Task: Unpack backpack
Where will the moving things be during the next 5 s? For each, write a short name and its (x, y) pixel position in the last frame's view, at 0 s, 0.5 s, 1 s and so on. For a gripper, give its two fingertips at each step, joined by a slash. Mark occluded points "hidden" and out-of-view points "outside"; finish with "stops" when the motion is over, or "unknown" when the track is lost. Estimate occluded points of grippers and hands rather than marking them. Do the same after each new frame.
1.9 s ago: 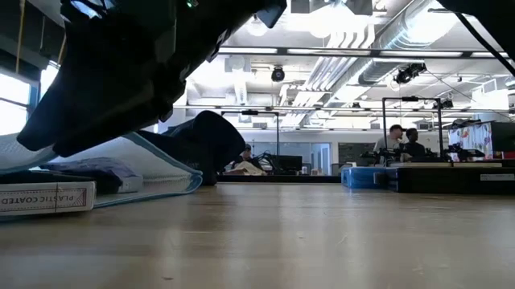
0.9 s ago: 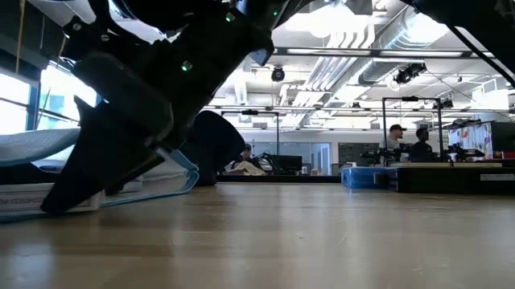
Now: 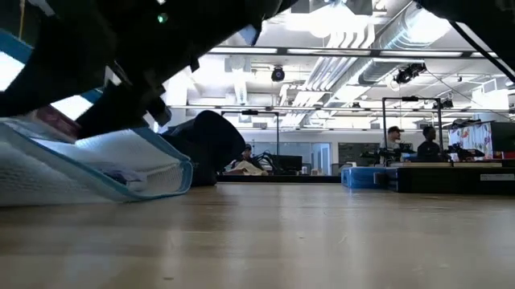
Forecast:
playing card box: (34, 122) (95, 151) (118, 164) (141, 177) (164, 189) (185, 190) (198, 191) (115, 193) (105, 200) (109, 200) (115, 198)
white mesh pouch with blue trim: (80, 140) (76, 143) (76, 147) (75, 151) (74, 156) (74, 156) (74, 156) (68, 154) (74, 157) stops
purple snack packet: (109, 174) (109, 174) (101, 174) (94, 173) (87, 173) (87, 173) (87, 173) hidden (80, 172) stops
black keypad: hidden hidden hidden hidden (56, 178) (56, 178) (56, 178) hidden (36, 173) stops
robot's right gripper: outside/(58, 134) (67, 139)/(108, 160) (20, 114)/(74, 145) (6, 115)/(71, 147) (86, 155)/(139, 161) (235, 132)/(257, 113) (306, 165)/(316, 142) (160, 180)/(195, 190) (88, 159)/(133, 169) (82, 181)/(119, 177) (78, 176)/(111, 175)

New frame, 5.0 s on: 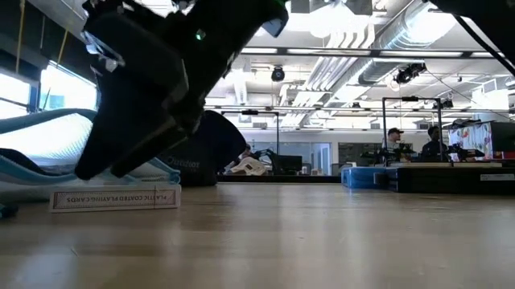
playing card box: (115, 198) (102, 200) (96, 201) (113, 200) stops
robot's right gripper: (78, 176)/(111, 175) (107, 179)/(130, 179) (103, 239)/(123, 230) (110, 166)/(133, 174) (115, 201)/(126, 193) (91, 193)/(112, 184) (104, 196)/(123, 175) (148, 212)/(150, 192) (164, 205)/(163, 194) (156, 191)/(156, 183) (152, 199)/(155, 182)

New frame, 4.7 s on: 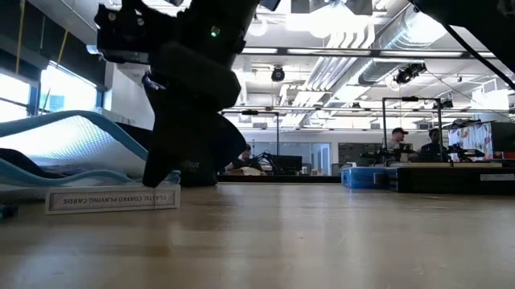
playing card box: (113, 199) (114, 199) (116, 199) (121, 199) (144, 197) (165, 183) (97, 154) (53, 156) (94, 172) (136, 188) (129, 177)
white mesh pouch with blue trim: (74, 157) (74, 157) (74, 157) (74, 158) (74, 159) (74, 161) (73, 159) (74, 155) (90, 165) (106, 176) (116, 174)
purple snack packet: (80, 172) (80, 172) (80, 172) (81, 172) (82, 172) (82, 173) (84, 173) (101, 174) (153, 168) (205, 163) (221, 163)
black keypad: (36, 173) (36, 173) (36, 173) (37, 173) (42, 176) (44, 177) (46, 178) (52, 178) hidden hidden hidden
robot's right gripper: (149, 185)/(152, 173) (148, 198)/(150, 180) (170, 187)/(166, 168) (126, 192)/(139, 177) (153, 238)/(164, 220) (190, 170)/(195, 164) (71, 142)/(112, 155) (35, 176)/(88, 186) (130, 235)/(163, 221) (182, 229)/(204, 205) (119, 207)/(170, 201)

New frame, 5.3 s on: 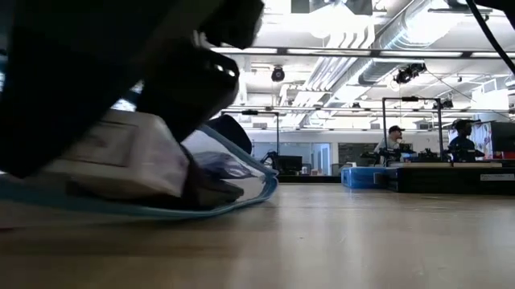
playing card box: (93, 157) (141, 151) (109, 112) (153, 157) (64, 151) (56, 172) (36, 169) hidden hidden hidden hidden
white mesh pouch with blue trim: (121, 165) (125, 157) (133, 157) (109, 153) (106, 157) (104, 156) (100, 150) (97, 144) (102, 160) (97, 162) (93, 169)
purple snack packet: (216, 166) (229, 169) (286, 177) (221, 157) (285, 182) (311, 193) stops
black keypad: (165, 186) (181, 181) (201, 169) (201, 177) (158, 178) (147, 178) (138, 178) (123, 177) (94, 180) (52, 177) (60, 183)
robot's right gripper: (23, 165)/(116, 178) (101, 159)/(157, 178) (34, 108)/(108, 141) (106, 166)/(159, 168) outside/(44, 147) (14, 190)/(92, 194) outside/(37, 165) outside (148, 155)/(193, 146) (62, 187)/(116, 186) (98, 170)/(147, 177)

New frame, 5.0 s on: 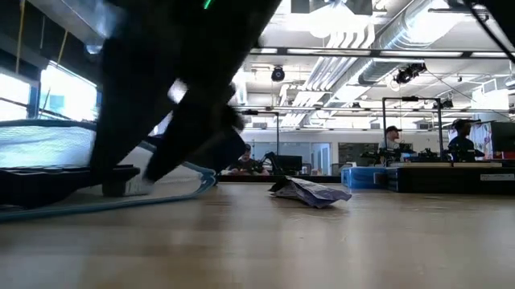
white mesh pouch with blue trim: (93, 169) (93, 169) (93, 169) (91, 166) (90, 164) (90, 155) (89, 157) (89, 163) stops
purple snack packet: (311, 193) (311, 193) (198, 159) (91, 126) (66, 143) (71, 153) (115, 168) (167, 185) (178, 185) (176, 184) (116, 164)
robot's right gripper: (98, 170)/(147, 177) (309, 199)/(324, 181) (293, 210)/(295, 208) (51, 82)/(52, 82) (56, 140)/(56, 140) (61, 133)/(66, 134) (43, 134)/(89, 148) (136, 124)/(166, 126) (191, 206)/(208, 196) (180, 203)/(189, 200) (47, 137)/(47, 138)

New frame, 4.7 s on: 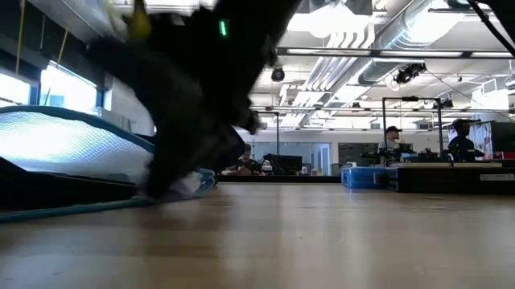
white mesh pouch with blue trim: (89, 163) (90, 165) (89, 153) (89, 150) (89, 153) (89, 165) (89, 165) (89, 165) (90, 167) (91, 170) (92, 172)
purple snack packet: (169, 182) (80, 152) (73, 153) (84, 158) (105, 166) (106, 166) (106, 166) (106, 166) (107, 167) (110, 167) (116, 168)
robot's right gripper: (150, 191)/(151, 190) (71, 147)/(71, 147) (62, 141)/(68, 143) (47, 129)/(78, 139) (59, 126)/(97, 138) (156, 172)/(174, 166) (195, 155)/(212, 141) stops

